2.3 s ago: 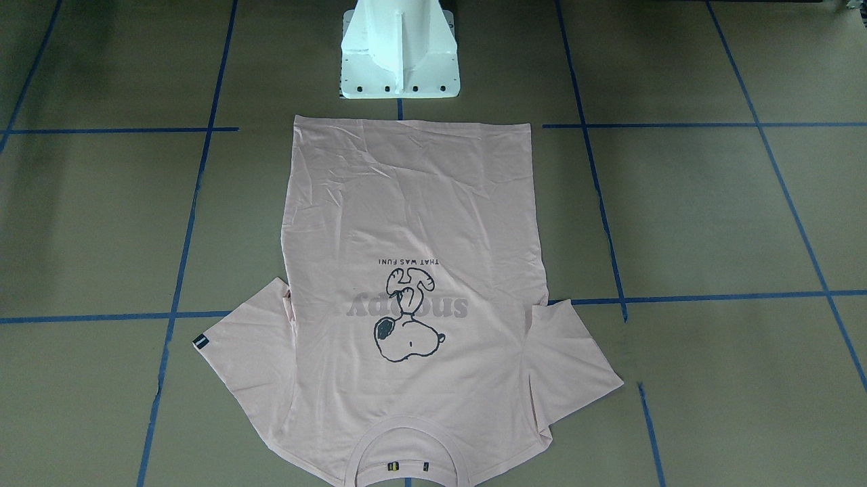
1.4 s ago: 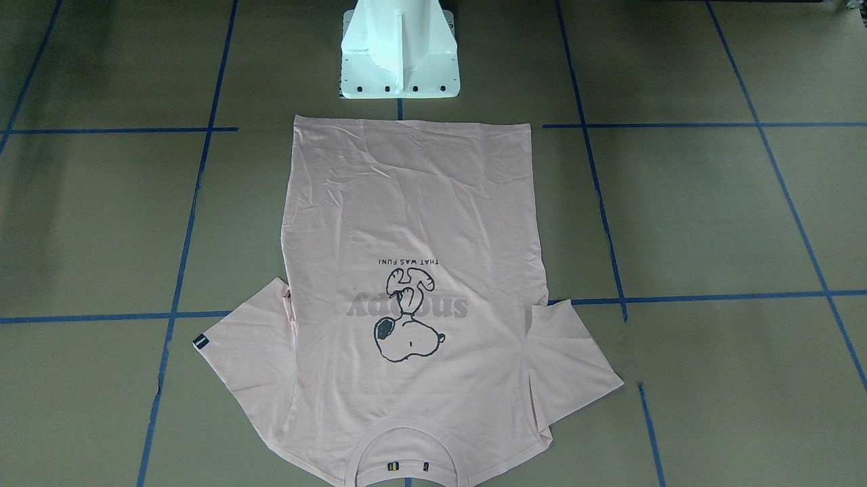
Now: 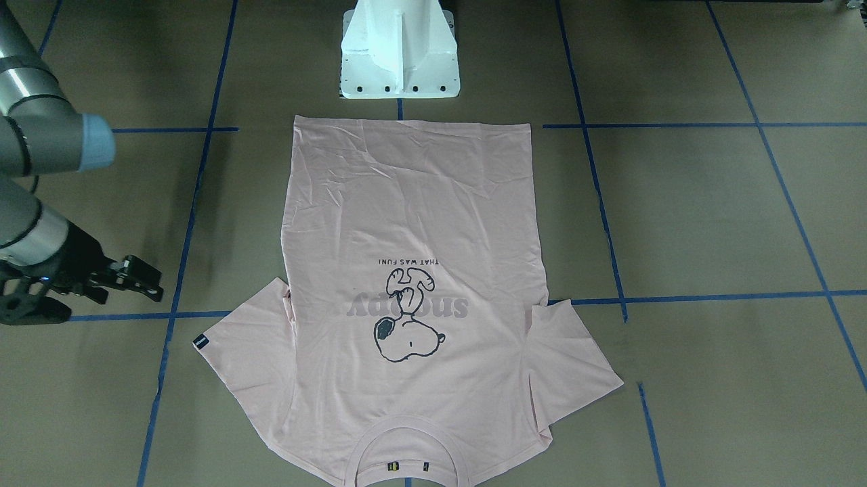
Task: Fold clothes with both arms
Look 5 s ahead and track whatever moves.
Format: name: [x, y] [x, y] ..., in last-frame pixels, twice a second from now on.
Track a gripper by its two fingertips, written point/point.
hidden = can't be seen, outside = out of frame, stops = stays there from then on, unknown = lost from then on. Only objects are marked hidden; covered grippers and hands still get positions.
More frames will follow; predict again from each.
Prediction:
robot's left gripper: outside outside outside outside outside outside outside outside outside outside/[837, 170] [763, 240]/[714, 227]
robot's right gripper: [178, 309]/[127, 310] [211, 354]/[173, 349] [209, 359]/[176, 353] [215, 355]/[182, 350] [211, 353]/[192, 350] [210, 351]/[209, 350] [264, 339]/[263, 338] [325, 355]/[324, 354] [343, 382]/[330, 378] [352, 349]/[310, 338] [276, 256]/[235, 251]

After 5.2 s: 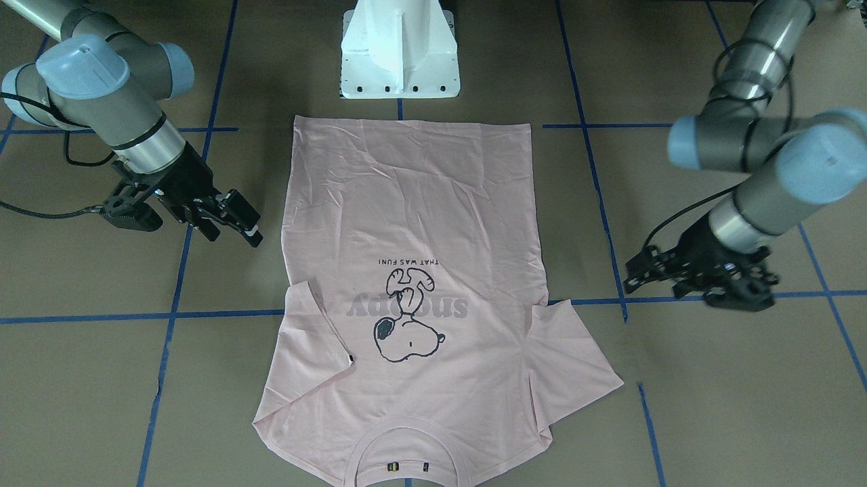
robot's left gripper: [685, 292]/[637, 285] [623, 333]/[581, 328] [634, 346]/[593, 341] [643, 385]/[600, 382] [641, 392]/[602, 390] [635, 391]/[600, 389] [632, 394]/[598, 392] [617, 395]/[607, 394] [595, 390]/[595, 390] [532, 362]/[531, 362] [515, 392]/[514, 392]

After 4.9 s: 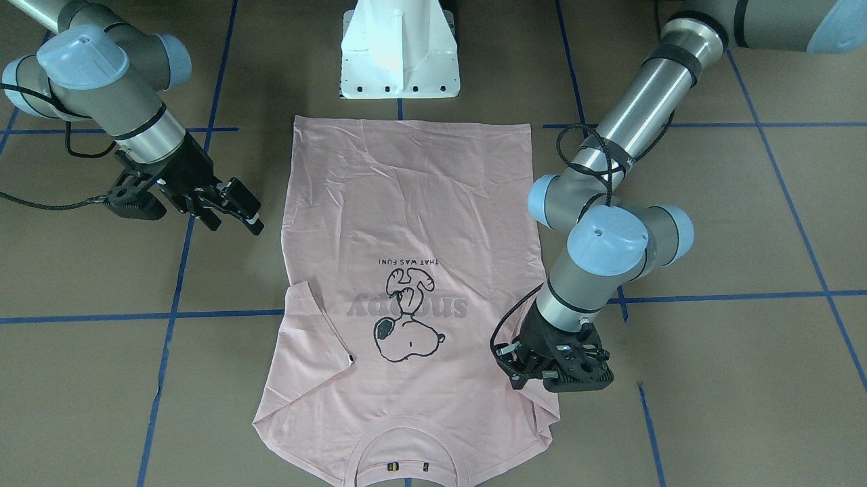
robot's left gripper: [512, 387]/[511, 387] [522, 395]/[519, 396] [550, 346]/[520, 343] [562, 294]/[533, 288] [562, 291]/[533, 284] [558, 288]/[528, 281] [557, 287]/[526, 281] [554, 285]/[523, 279] [552, 284]/[521, 278] [525, 229]/[495, 227] [525, 139]/[498, 142]
robot's right gripper: [261, 232]/[221, 229] [272, 231]/[232, 229] [309, 208]/[270, 207] [340, 160]/[308, 156] [336, 137]/[307, 131] [326, 127]/[299, 118] [314, 125]/[291, 117] [299, 125]/[293, 122] [295, 120]/[295, 119] [290, 108]/[290, 108] [290, 108]/[289, 108]

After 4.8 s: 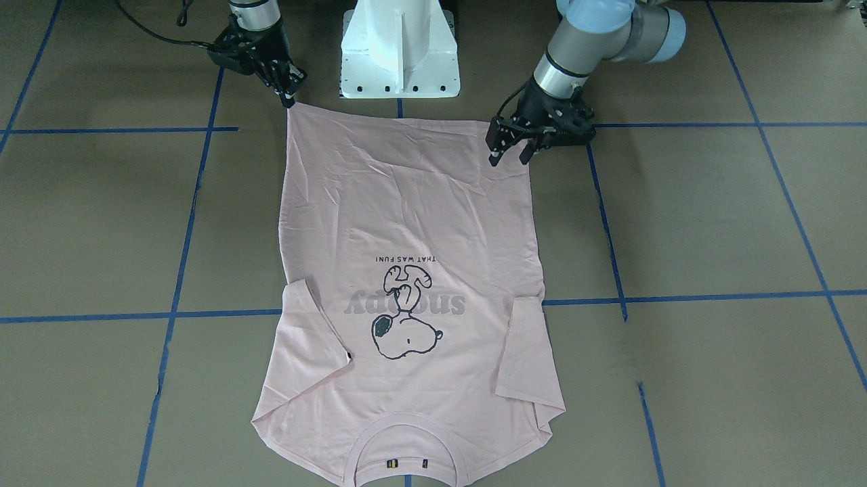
pink Snoopy T-shirt: [408, 303] [408, 303] [408, 303] [408, 303] [408, 303] [405, 291] [403, 288] [403, 297] [402, 307] [401, 317] [400, 322]
robot's left gripper: [520, 170]/[491, 171] [531, 127]/[506, 132] [531, 123]/[508, 129] [532, 126]/[511, 131] [522, 129]/[520, 130] [506, 110]/[506, 110] [503, 70]/[503, 70] [507, 127]/[507, 127] [529, 198]/[529, 198] [542, 228]/[542, 229] [556, 244]/[555, 244]
robot's right gripper: [290, 108]/[289, 108] [289, 108]/[289, 108] [291, 108]/[290, 107] [290, 108]/[290, 108] [290, 108]/[289, 108] [289, 95]/[289, 95] [278, 76]/[277, 76] [280, 120]/[279, 120] [256, 190]/[256, 190] [239, 238]/[238, 238] [217, 269]/[217, 268]

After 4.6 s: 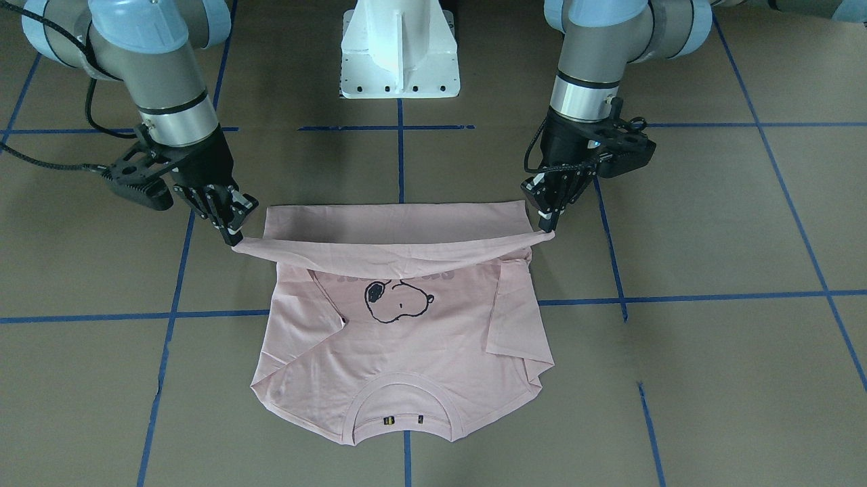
robot's left gripper: [547, 234]/[547, 234] [556, 246]/[556, 246] [565, 272]/[565, 272] [561, 321]/[561, 321] [557, 348]/[556, 349] [551, 365]/[551, 365] [555, 370]/[553, 371] [557, 369]/[551, 372] [560, 362]/[553, 364] [550, 349]/[541, 351] [558, 331]/[528, 333]
robot's right gripper: [235, 251]/[234, 250] [213, 271]/[212, 271] [220, 312]/[220, 311] [231, 348]/[230, 347] [239, 364]/[238, 364] [244, 367]/[243, 367] [246, 369]/[246, 368] [249, 378]/[247, 377] [247, 393]/[219, 377] [252, 311]/[210, 290] [278, 247]/[245, 228]

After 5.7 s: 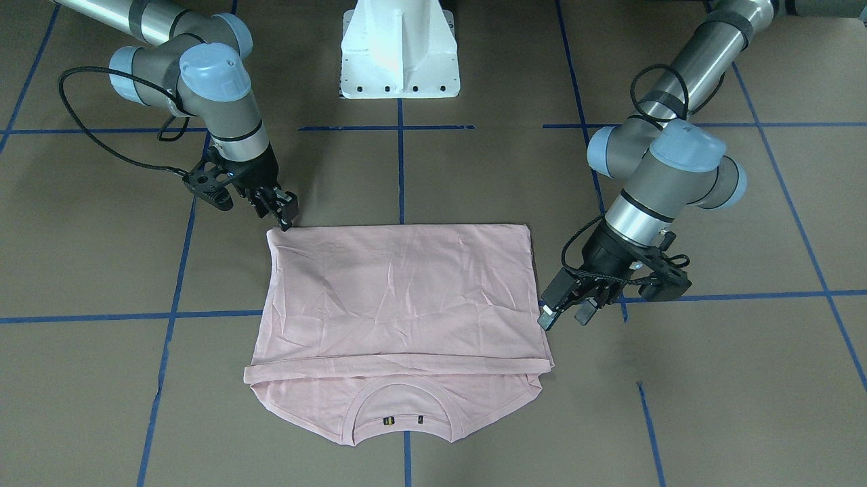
pink Snoopy T-shirt: [401, 330] [401, 330] [401, 330] [401, 330] [401, 330] [401, 330] [401, 330] [401, 330] [399, 326] [377, 285] [359, 252]
robot's right gripper: [288, 229]/[266, 217] [289, 233]/[270, 222] [280, 231]/[278, 230] [277, 221]/[277, 221] [264, 176]/[264, 176] [272, 191]/[268, 188] [286, 233]/[266, 220] [286, 244]/[266, 231] [282, 242]/[274, 236] [283, 212]/[282, 212] [277, 109]/[276, 109]

